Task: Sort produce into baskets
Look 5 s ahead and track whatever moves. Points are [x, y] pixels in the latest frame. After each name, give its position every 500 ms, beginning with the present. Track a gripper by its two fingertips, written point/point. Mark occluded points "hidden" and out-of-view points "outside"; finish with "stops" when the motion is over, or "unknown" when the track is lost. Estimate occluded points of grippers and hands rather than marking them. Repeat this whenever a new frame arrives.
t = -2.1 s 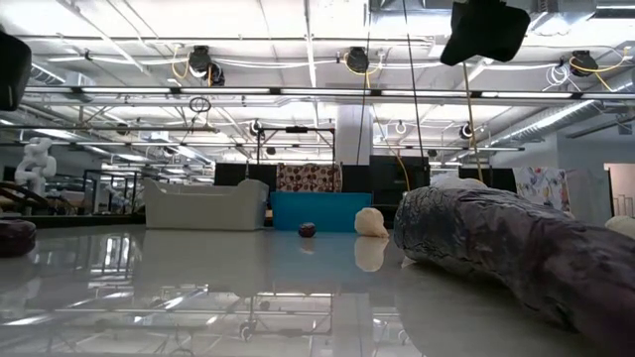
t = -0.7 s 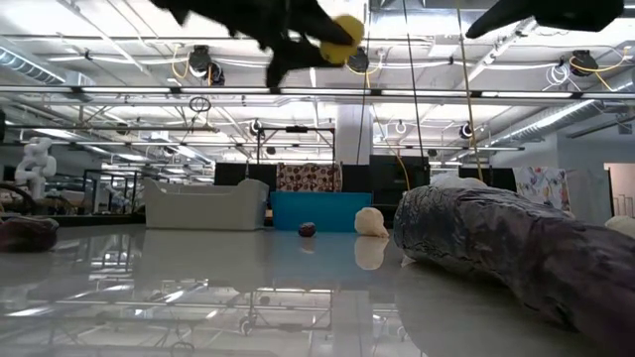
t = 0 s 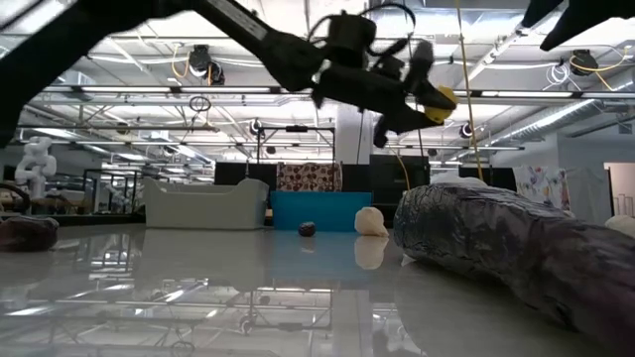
yellow lemon: [440, 105] [451, 152] [453, 164] [453, 171] hidden hidden hidden hidden hidden hidden hidden
white vegetable: [457, 190] [457, 190] [457, 190] [457, 190] [457, 190] [457, 190] [457, 190] [457, 190] [457, 190] [457, 190] [419, 173]
robot's left gripper: [445, 120]/[455, 105] [460, 157]/[470, 144] [454, 178]/[467, 166] [451, 181]/[471, 163] [460, 152]/[474, 130] [382, 96]/[399, 79] [279, 0]/outside outside [198, 14]/outside [210, 42]/[212, 20] [208, 41]/[209, 17]
robot's right gripper: [524, 29]/[542, 50] [548, 23]/[553, 52] [548, 15]/[549, 45] [553, 15]/[552, 46] [551, 14]/[550, 47] [521, 16]/[520, 53] outside/[454, 36] [448, 56]/[427, 101] [464, 161]/[425, 177] [471, 230]/[431, 230] [437, 194]/[418, 200]

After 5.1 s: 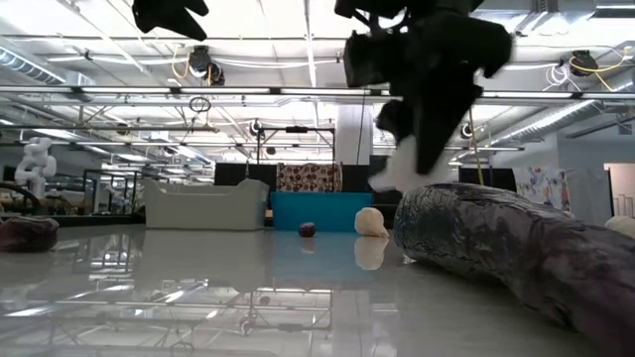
white vegetable: [410, 169] [364, 149] [347, 142] [347, 142] hidden hidden hidden hidden hidden hidden hidden
cream garlic bulb: hidden hidden hidden hidden hidden hidden hidden hidden hidden [208, 96] [212, 137]
robot's left gripper: [207, 40]/[209, 15] [209, 46]/[218, 23] [223, 66]/[239, 46] [241, 73]/[261, 53] [206, 93]/[217, 70] [48, 160]/[7, 136] [4, 194]/outside outside outside [206, 103]/[199, 98] [218, 152]/[223, 150]
robot's right gripper: [418, 174]/[403, 182] [337, 143]/[345, 145] [336, 164]/[344, 165] [335, 163]/[344, 163] [359, 133]/[370, 141] [380, 105]/[386, 123] [380, 99]/[382, 118] [379, 99]/[381, 118] [378, 99]/[383, 119] [409, 92]/[415, 118] [432, 82]/[441, 107]

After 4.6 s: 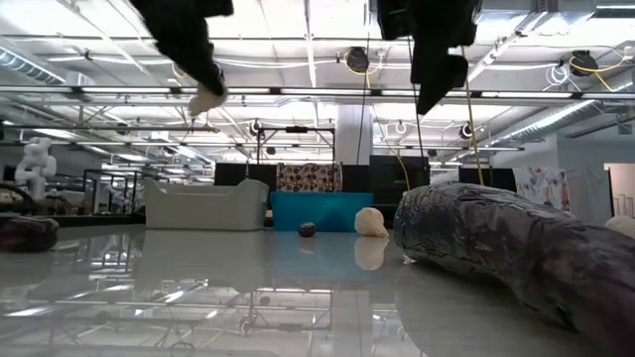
cream garlic bulb: [208, 96] [213, 147] hidden hidden hidden hidden hidden hidden hidden hidden hidden
cream garlic bulb: [370, 222] [370, 222] [370, 222] [370, 222] [370, 222] [369, 222] [359, 221] [348, 218] [344, 186] [338, 141] hidden
robot's left gripper: [224, 98]/[223, 96] [219, 158]/[225, 156] [214, 166]/[224, 165] [262, 133]/[267, 119] [345, 137]/[344, 129] [383, 186]/[384, 187] [370, 224]/[369, 227] [354, 232]/[352, 235] [351, 225]/[353, 226] [317, 125]/[320, 121] [227, 133]/[233, 130]
robot's right gripper: [414, 85]/[419, 114] [434, 81]/[444, 106] [436, 82]/[444, 104] [436, 81]/[441, 102] [436, 81]/[442, 102] [456, 91]/[458, 107] [472, 96]/[470, 105] [468, 97]/[467, 106] [462, 91]/[462, 103] [487, 88]/[485, 101] [523, 148]/[551, 158]

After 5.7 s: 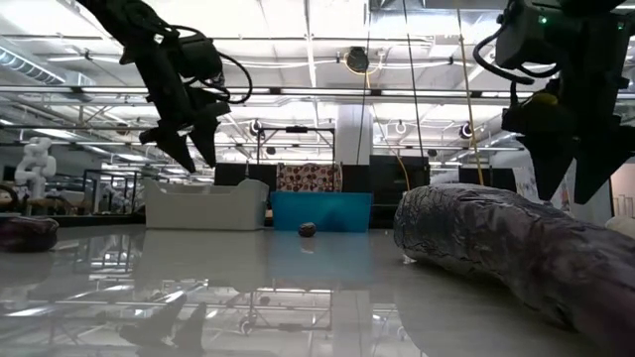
small cream vegetable: hidden hidden hidden [400, 143] [311, 125] [237, 134] hidden hidden hidden hidden hidden
robot's left gripper: [194, 173]/[213, 167] [215, 143]/[236, 132] [229, 101]/[247, 84] [205, 101]/[222, 79] [169, 134]/[171, 90] [84, 181]/[88, 150] [102, 170]/[108, 137] [133, 156]/[145, 121] [194, 134]/[202, 105] [224, 123]/[226, 92] [233, 150]/[241, 116]
robot's right gripper: [545, 201]/[580, 204] [549, 228]/[584, 234] [540, 232]/[561, 236] [441, 167]/[449, 175] [308, 119]/[316, 127] [224, 133]/[234, 139] [222, 144]/[238, 152] [273, 117]/[293, 130] [403, 107]/[406, 119] [537, 144]/[568, 149] [631, 145]/outside

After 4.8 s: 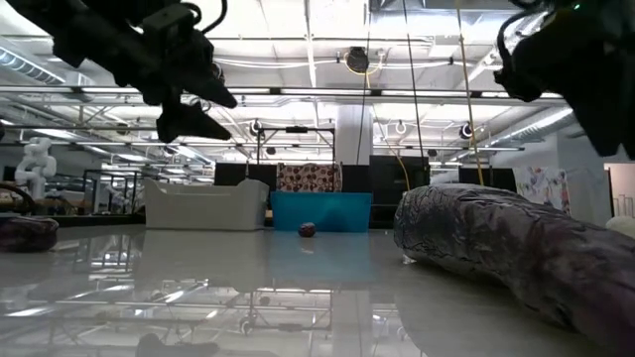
beige garlic bulb: hidden hidden hidden hidden [462, 156] [302, 105] [233, 120] hidden hidden hidden hidden
robot's left gripper: [230, 137]/[235, 106] [237, 159]/[250, 124] [263, 131]/[277, 91] [261, 133]/[276, 93] [253, 144]/[267, 106] [172, 208]/[179, 186] [133, 214]/[126, 190] [136, 214]/[129, 193] [161, 205]/[162, 184] [213, 169]/[222, 133] [246, 144]/[264, 105]
robot's right gripper: [610, 157]/outside outside outside outside [434, 161]/[451, 175] [290, 98]/[299, 113] [220, 121]/[232, 136] [232, 126]/[251, 143] [302, 108]/[317, 117] [387, 75]/[390, 80] [543, 136]/[536, 136]

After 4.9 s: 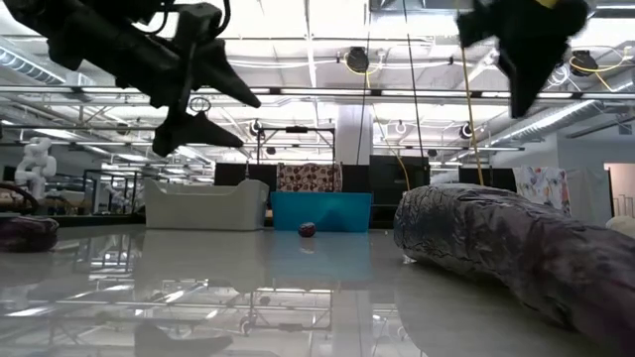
pale ridged vegetable: [622, 228] [623, 228] [625, 229] [626, 229] [555, 162] [345, 85] [264, 101] [232, 133] hidden hidden hidden
robot's left gripper: [243, 145]/[259, 105] [252, 140]/[273, 99] [260, 125]/[279, 85] [259, 127]/[278, 88] [227, 158]/[233, 118] [193, 183]/[181, 152] [151, 204]/[139, 174] [150, 204]/[163, 170] [151, 197]/[175, 161] [177, 181]/[203, 144] [175, 181]/[198, 144]
robot's right gripper: [518, 119]/[513, 119] [618, 211]/[596, 200] outside/[618, 231] outside [589, 185]/[593, 186] [324, 54]/[327, 59] [226, 91]/[229, 95] [231, 130]/[242, 138] [292, 150]/[310, 158] [327, 171]/[348, 175] [321, 193]/[345, 196]

